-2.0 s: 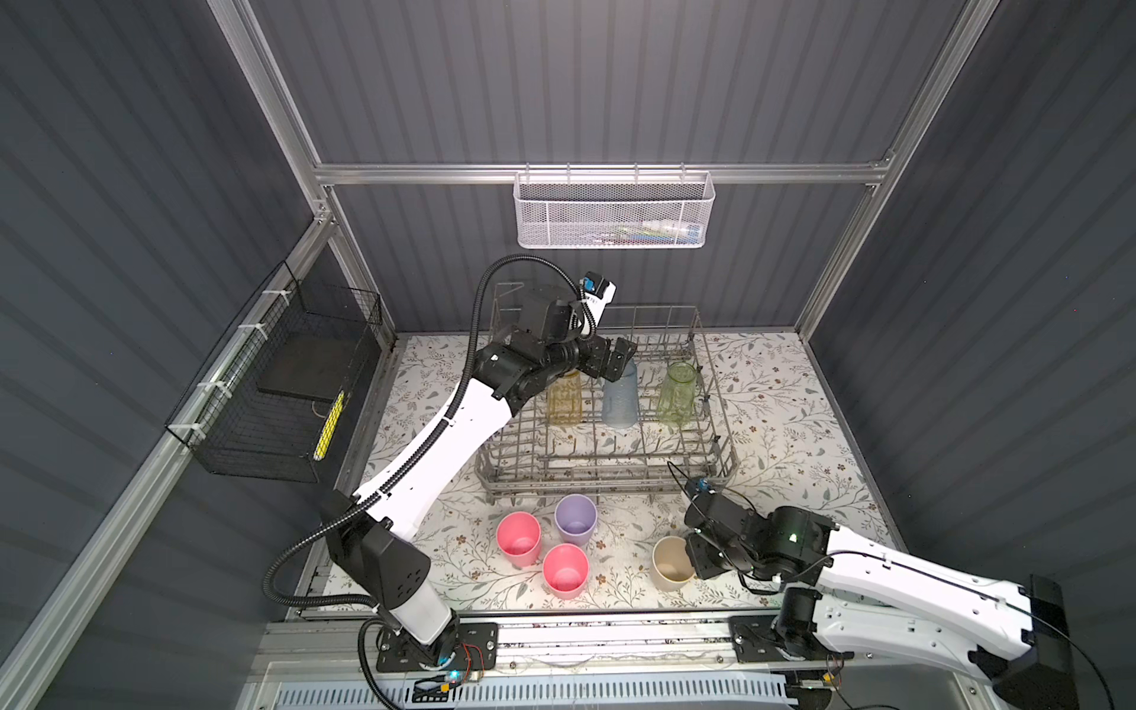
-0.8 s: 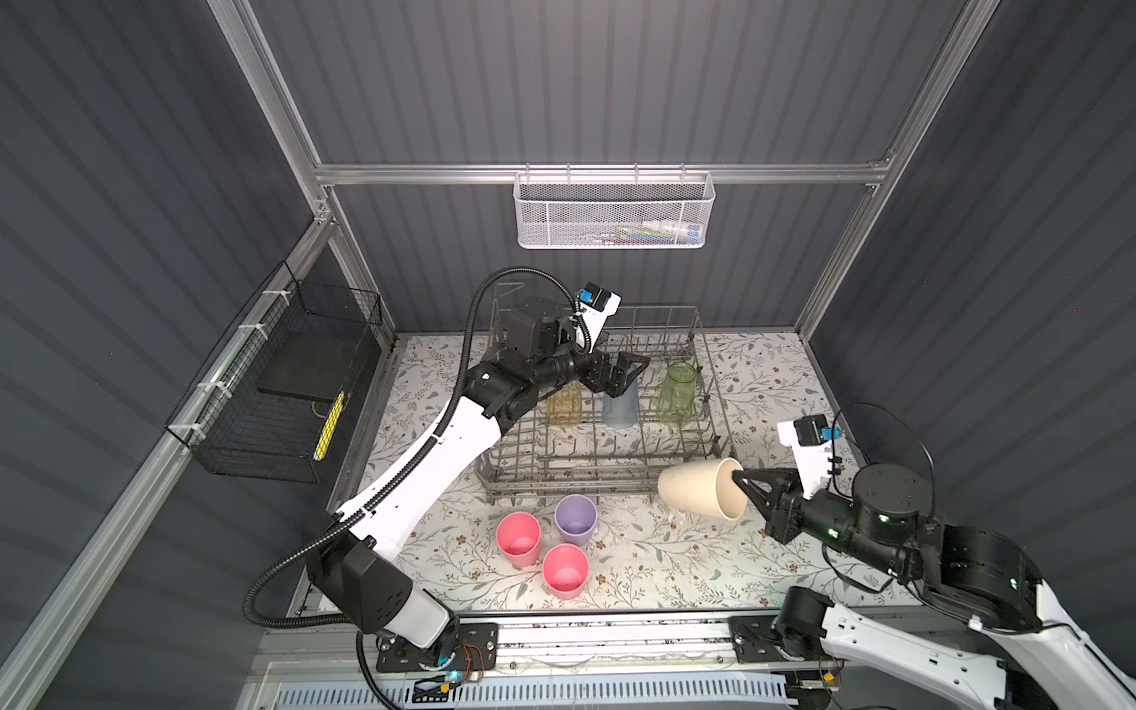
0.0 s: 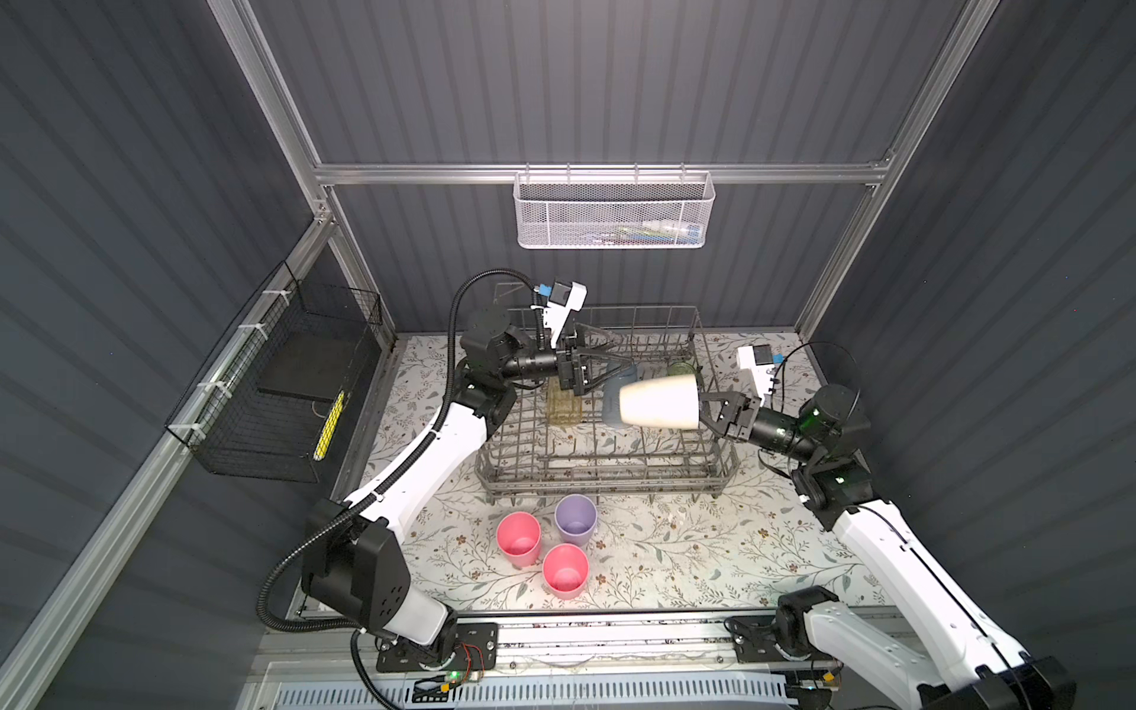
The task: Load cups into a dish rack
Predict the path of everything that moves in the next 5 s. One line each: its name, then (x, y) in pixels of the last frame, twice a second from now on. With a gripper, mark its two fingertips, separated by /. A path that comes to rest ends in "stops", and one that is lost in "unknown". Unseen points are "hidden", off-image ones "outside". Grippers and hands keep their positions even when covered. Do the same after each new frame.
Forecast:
beige cup: (660, 401) (660, 389) (659, 383) (658, 379) (657, 375) (658, 373) (665, 377) (675, 381) (666, 375) (659, 372) (656, 377)
left gripper: (627, 366)/(616, 344) (635, 373)/(626, 354) (643, 385)/(635, 362) (645, 385)/(635, 362) (645, 383)/(635, 361) (646, 382)/(636, 361) (647, 384)/(637, 363) (648, 385)/(637, 363) (650, 388)/(639, 367) stops

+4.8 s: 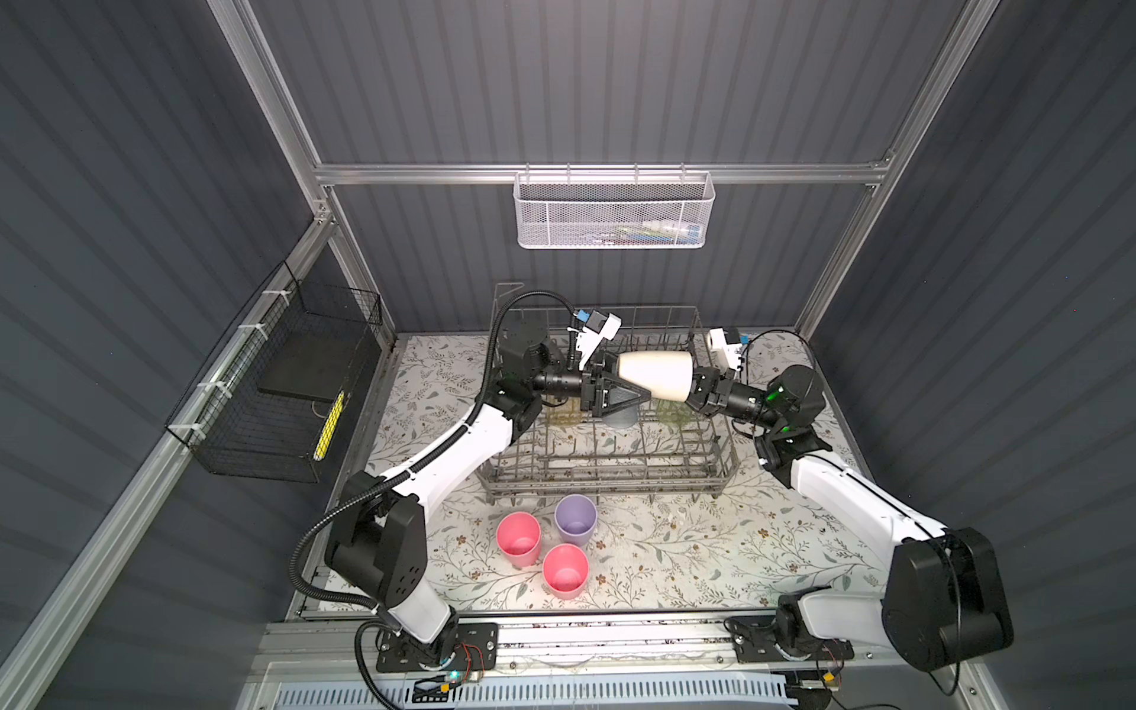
beige cup: (657, 375) (655, 380) (652, 384) (650, 388) (650, 389) (647, 387) (631, 369) (599, 381) (569, 420) (560, 442) (559, 454)
left gripper: (651, 394)/(641, 371) (651, 394)/(641, 371) (651, 394)/(641, 371) (651, 394)/(641, 372) (650, 392)/(642, 375) (646, 388)/(640, 375) (634, 372)/(627, 360) (601, 389)/(604, 371) (564, 432)/(584, 414) (550, 449)/(579, 437) (548, 454)/(577, 450)
right gripper: (687, 385)/(683, 378) (685, 389)/(682, 382) (684, 393)/(680, 385) (682, 395)/(679, 388) (682, 397)/(678, 389) (681, 398)/(680, 384) (705, 397)/(711, 386) (729, 406)/(734, 399) (730, 419)/(734, 412) stops

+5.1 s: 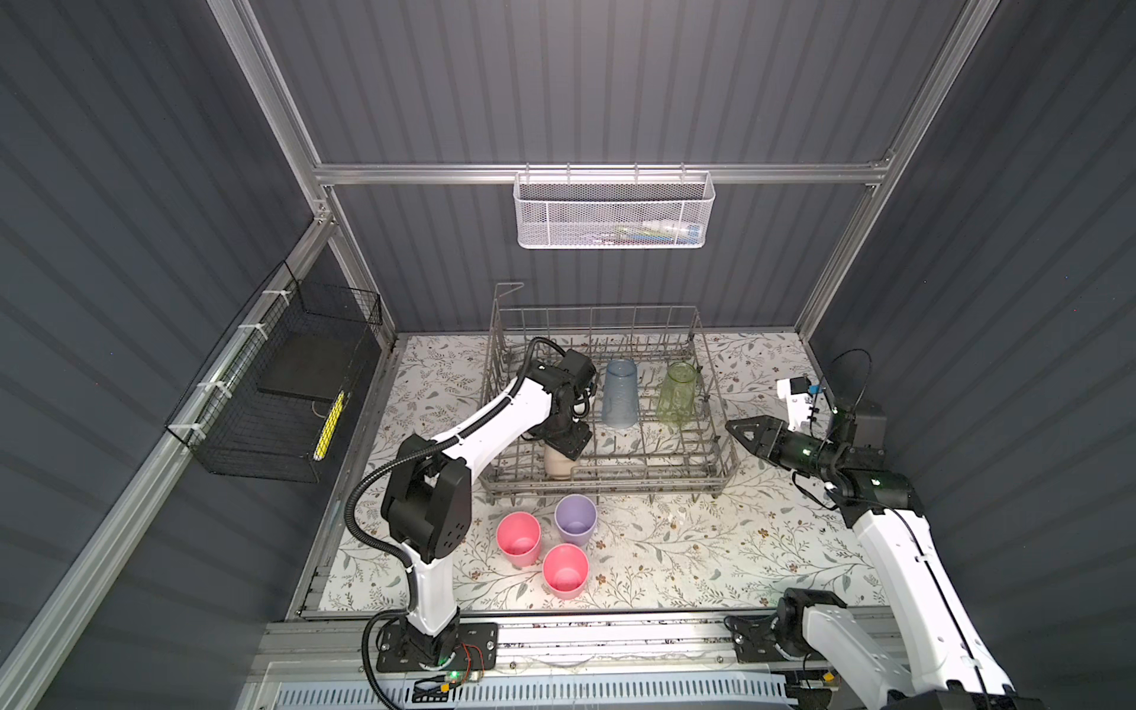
pink cup: (518, 538) (518, 538) (518, 538) (518, 538) (518, 538) (518, 538) (518, 538) (518, 538) (526, 531) (523, 534) (515, 508)
left gripper: (548, 454)/(577, 453) (555, 455)/(582, 450) (577, 447)/(594, 423) (567, 425)/(584, 397) (537, 443)/(547, 412) (517, 520)/(520, 493) (506, 548)/(509, 527) (504, 541)/(517, 531) (509, 536)/(519, 528) (504, 535)/(512, 530) (486, 511)/(493, 506)
right gripper: (724, 426)/(730, 421) (724, 426)/(730, 421) (722, 427)/(727, 421) (713, 434)/(717, 425) (689, 448)/(696, 439) (671, 442)/(678, 433) (664, 440)/(673, 431) (662, 442)/(671, 433) (659, 442)/(668, 434) stops

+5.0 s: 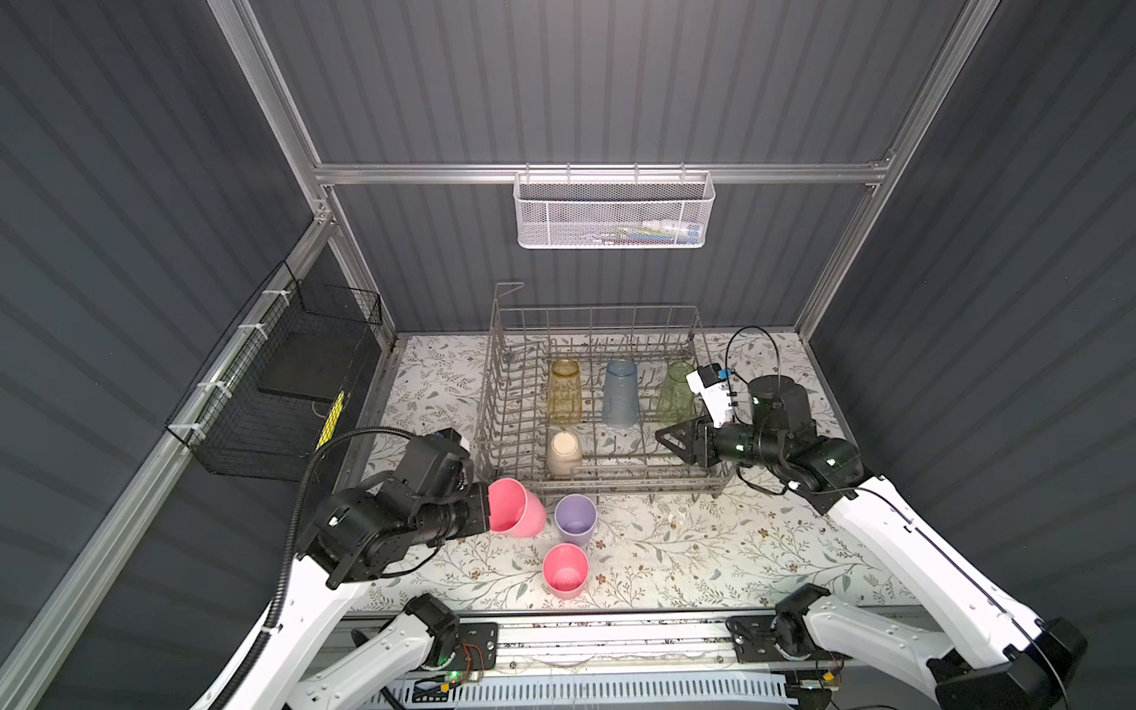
pink cup: (515, 508) (579, 422) (634, 389) (656, 378) (663, 381) (669, 385) (672, 387) (673, 387) (684, 388) (709, 386) (707, 401)
left gripper: (486, 511)/(493, 506) (547, 422)/(552, 415) (603, 387)/(607, 382) (628, 376)/(632, 371) (636, 377)/(638, 372) (640, 381)/(644, 376) (642, 383)/(646, 378) (643, 385)/(646, 377) (635, 385)/(633, 371) (612, 379)/(605, 367) (604, 386)/(595, 374)
right gripper: (653, 437)/(664, 430) (655, 419)/(666, 412) (678, 408)/(689, 401) (682, 398)/(692, 392) (681, 386)/(691, 381) (675, 384)/(686, 378) (673, 383)/(684, 378) (673, 383)/(683, 380) (683, 385)/(693, 379) (701, 384)/(712, 378) (697, 402)/(710, 394)

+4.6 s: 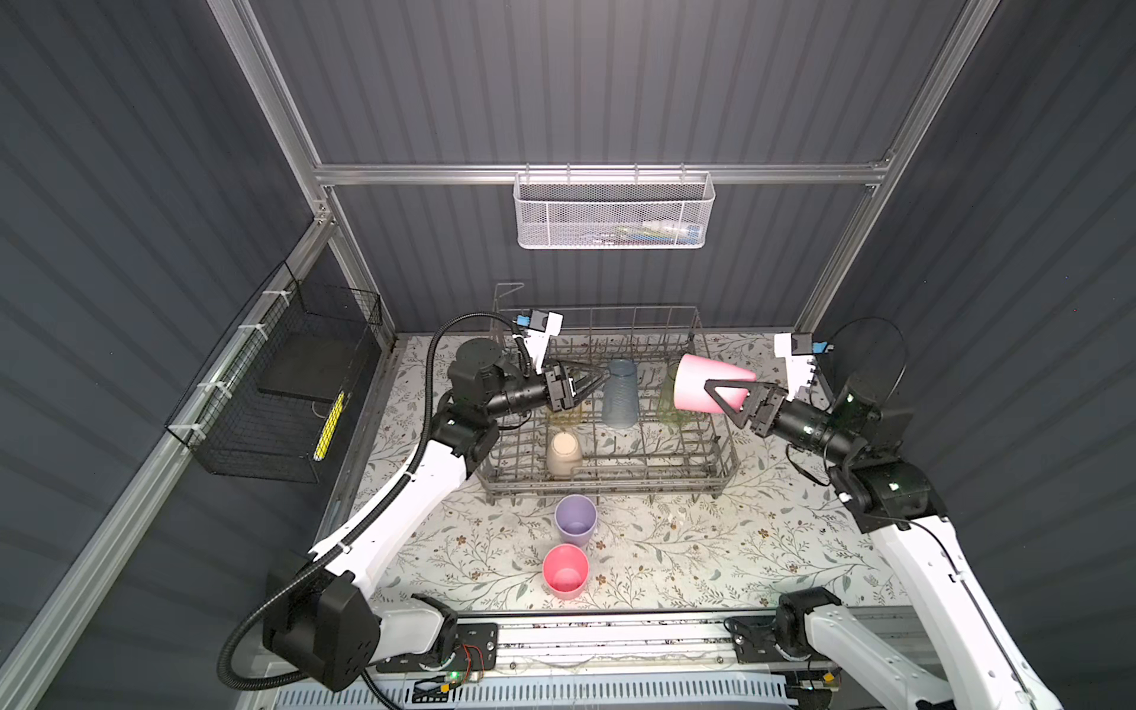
pink cup: (714, 385) (705, 405) (697, 425) (689, 438) (686, 447) stops
left gripper: (607, 378)/(600, 366) (603, 388)/(594, 376) (598, 397)/(588, 386) (597, 402)/(586, 390) (598, 404)/(586, 393) (598, 406)/(586, 395) (597, 408)/(586, 395) (596, 408)/(586, 396) (593, 403)/(582, 393) (563, 402)/(555, 386) (527, 403)/(524, 378)
right gripper: (705, 383)/(715, 378) (695, 406)/(709, 398) (685, 429)/(702, 418) (677, 443)/(697, 431) (673, 452)/(697, 442) (673, 457)/(690, 442) (673, 460)/(678, 436) (690, 456)/(684, 428) (687, 491)/(664, 458) (641, 537)/(620, 506) (594, 574)/(583, 549)

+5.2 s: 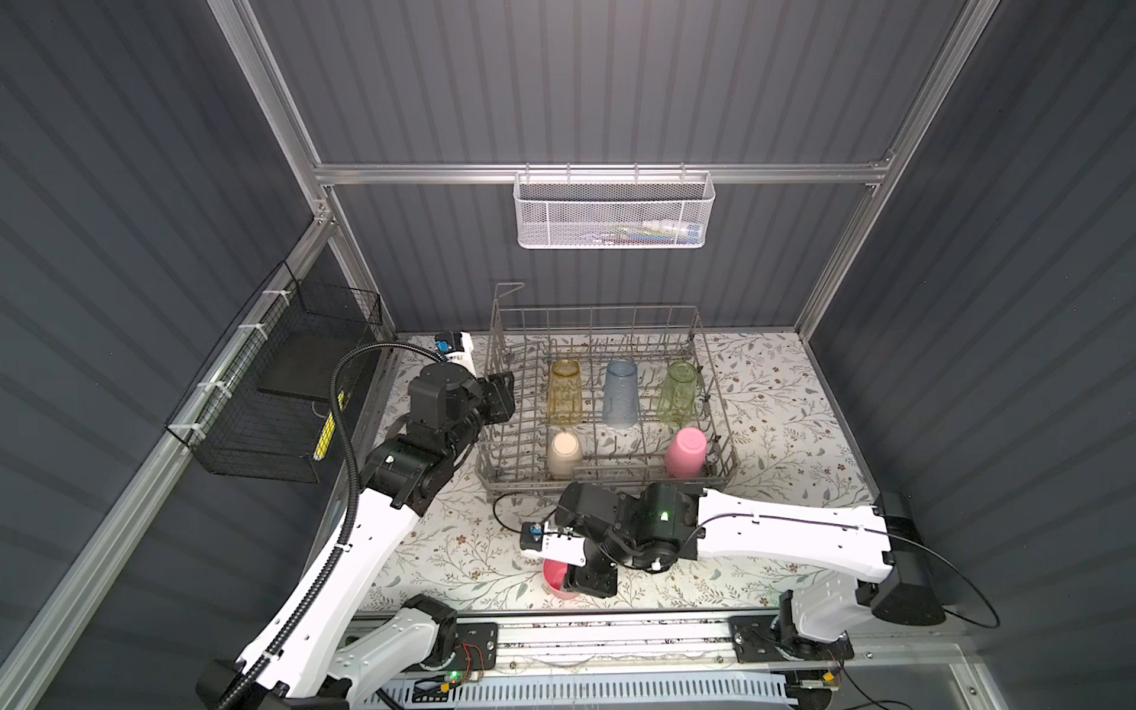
pink cup: (566, 570) (566, 570) hidden hidden hidden (591, 477) (608, 426) (615, 406) (609, 404) stops
left gripper: (513, 403)/(511, 375) (513, 404)/(511, 376) (513, 405)/(511, 376) (513, 405)/(511, 376) (514, 404)/(513, 376) (516, 403)/(516, 375) (563, 399)/(555, 380) (594, 402)/(584, 390) (602, 404)/(593, 393) stops
right gripper: (575, 589)/(568, 566) (574, 596)/(568, 574) (571, 600)/(568, 580) (569, 600)/(568, 585) (580, 564)/(582, 553) (600, 507)/(606, 496) (621, 433)/(628, 425) (629, 408)/(636, 402) (623, 404)/(630, 398) stops

